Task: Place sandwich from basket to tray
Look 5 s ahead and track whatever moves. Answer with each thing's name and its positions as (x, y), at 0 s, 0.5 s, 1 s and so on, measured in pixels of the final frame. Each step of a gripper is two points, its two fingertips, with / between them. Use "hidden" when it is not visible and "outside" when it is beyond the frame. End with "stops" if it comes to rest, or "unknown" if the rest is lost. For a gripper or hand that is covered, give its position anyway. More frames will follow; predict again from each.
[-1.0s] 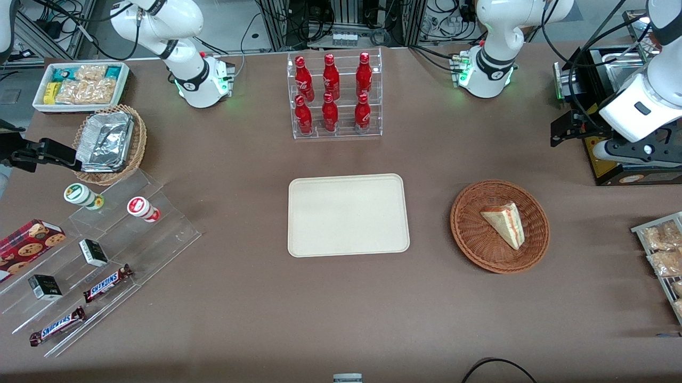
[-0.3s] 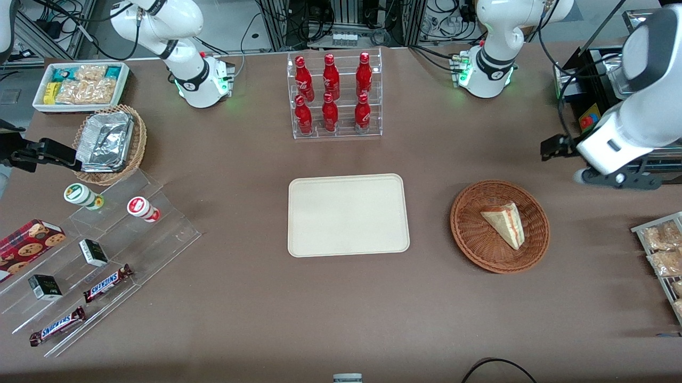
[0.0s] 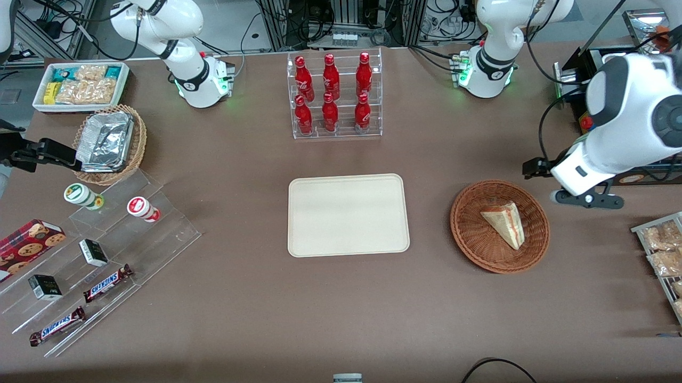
triangular sandwich: (506, 223) (506, 223) (506, 223) (506, 223) (506, 223) (506, 223) (506, 223) (507, 223) (505, 224) (469, 226) (405, 228)
gripper: (527, 176)/(564, 180) (510, 195)/(543, 196) (510, 210)/(537, 200) (507, 215)/(526, 197) (507, 219)/(526, 202) (503, 225)/(523, 207) (498, 225)/(518, 207) (497, 220)/(513, 206) (505, 214)/(511, 210) (468, 213)/(473, 212) (403, 212)/(408, 211)

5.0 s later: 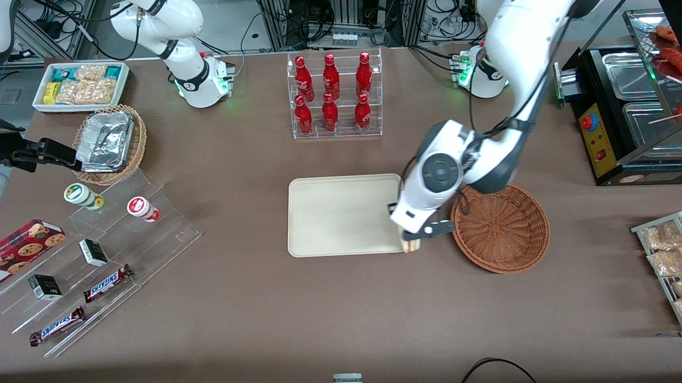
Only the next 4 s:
triangular sandwich: (407, 229) (360, 223) (349, 222) stops
gripper: (406, 212)/(411, 211) (354, 207)/(359, 206) (343, 207)/(347, 206) (342, 209)/(350, 206) (331, 212)/(359, 203) (363, 206)/(394, 198) (434, 203)/(470, 195) (486, 181)/(523, 177) (521, 159)/(560, 160)

